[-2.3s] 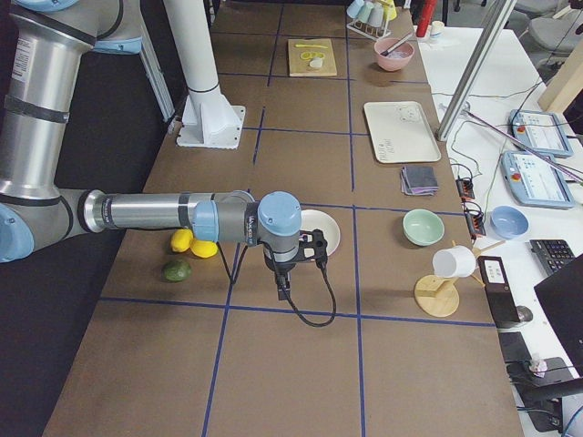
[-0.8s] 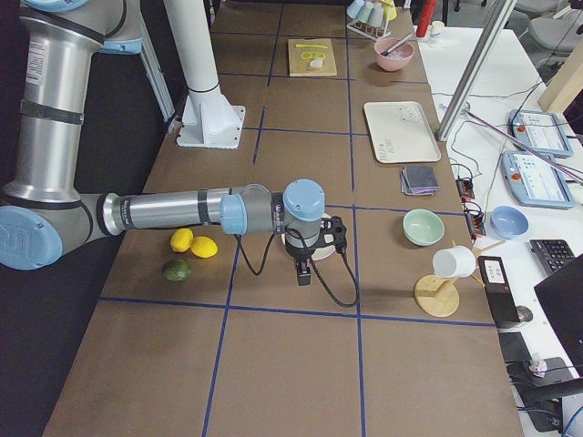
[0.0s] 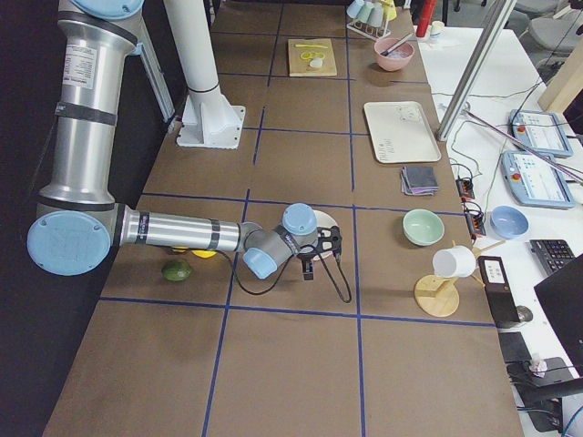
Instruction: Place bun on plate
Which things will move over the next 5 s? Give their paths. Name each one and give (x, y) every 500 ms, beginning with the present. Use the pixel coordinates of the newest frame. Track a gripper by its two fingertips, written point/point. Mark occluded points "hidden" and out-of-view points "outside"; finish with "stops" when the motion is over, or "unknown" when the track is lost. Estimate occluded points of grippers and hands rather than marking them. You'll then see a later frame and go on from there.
round cream plate: (313, 235) (313, 234) (315, 228) (320, 208) (324, 165) (321, 145) (318, 138) (314, 130) stops
left gripper: (309, 280)/(309, 274) (309, 268)/(309, 263) (309, 259)/(309, 255) (318, 239)/(318, 235) (329, 194)/(328, 190) (327, 172)/(326, 169) (320, 163)/(320, 159) (313, 154)/(314, 150) (312, 173)/(314, 169) (314, 208)/(317, 204) (315, 243)/(321, 240)

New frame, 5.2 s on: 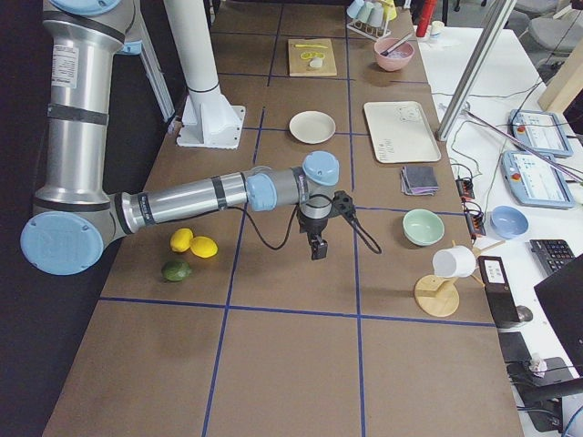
small white bun: (316, 63) (316, 63) (316, 63) (316, 63) (316, 63) (316, 63) (315, 63) (314, 73) (313, 94) (312, 112) (309, 125)
left gripper: (316, 259)/(322, 257) (301, 308)/(302, 303) (297, 316)/(297, 310) (294, 317)/(294, 311) stops
right gripper: outside outside outside (326, 54)/(326, 50) (323, 58)/(323, 54) (318, 64)/(318, 60) (315, 65)/(315, 61) (314, 76)/(314, 72) (314, 97)/(314, 92) (313, 116)/(313, 111) (310, 128)/(310, 123)

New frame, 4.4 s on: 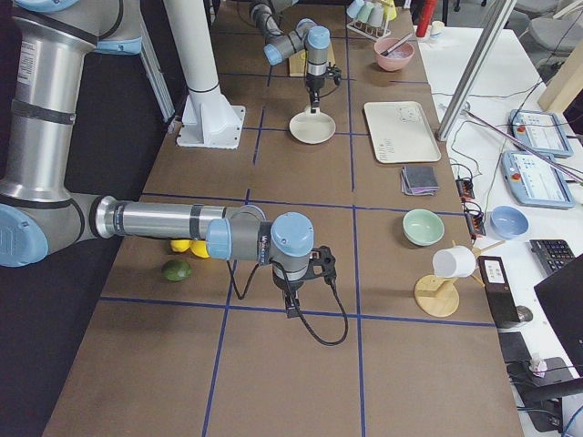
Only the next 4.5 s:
small white bun: (312, 109) (309, 122) (308, 128) stops
right gripper: (313, 113)/(313, 108) (311, 125)/(311, 121) (309, 124)/(309, 119) (308, 112)/(308, 108) (308, 92)/(308, 87) (313, 50)/(313, 46) (318, 14)/(318, 10) outside outside outside

